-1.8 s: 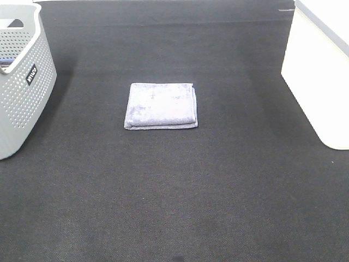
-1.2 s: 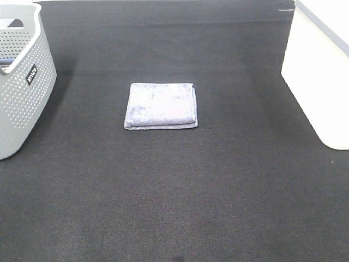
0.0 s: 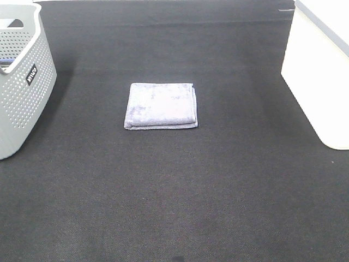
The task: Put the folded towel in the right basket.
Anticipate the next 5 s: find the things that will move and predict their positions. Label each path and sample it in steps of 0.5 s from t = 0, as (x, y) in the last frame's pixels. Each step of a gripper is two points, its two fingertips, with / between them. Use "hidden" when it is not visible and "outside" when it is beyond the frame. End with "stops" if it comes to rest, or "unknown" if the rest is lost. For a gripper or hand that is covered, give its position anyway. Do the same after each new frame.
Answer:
black robot gripper: outside outside outside outside outside outside outside outside (250, 25)/(287, 23) (220, 46)/(251, 48) (192, 83)/(217, 90)

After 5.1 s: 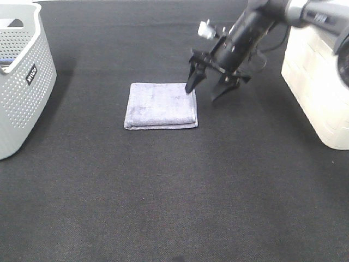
folded lavender towel: (161, 106) (161, 106) (161, 106) (181, 84) (213, 26) (270, 4) (332, 2) hidden hidden hidden hidden
black robot gripper: (187, 93)/(212, 101) (178, 105)/(200, 113) (179, 109)/(188, 112) (189, 77)/(192, 78) outside outside outside outside outside outside outside

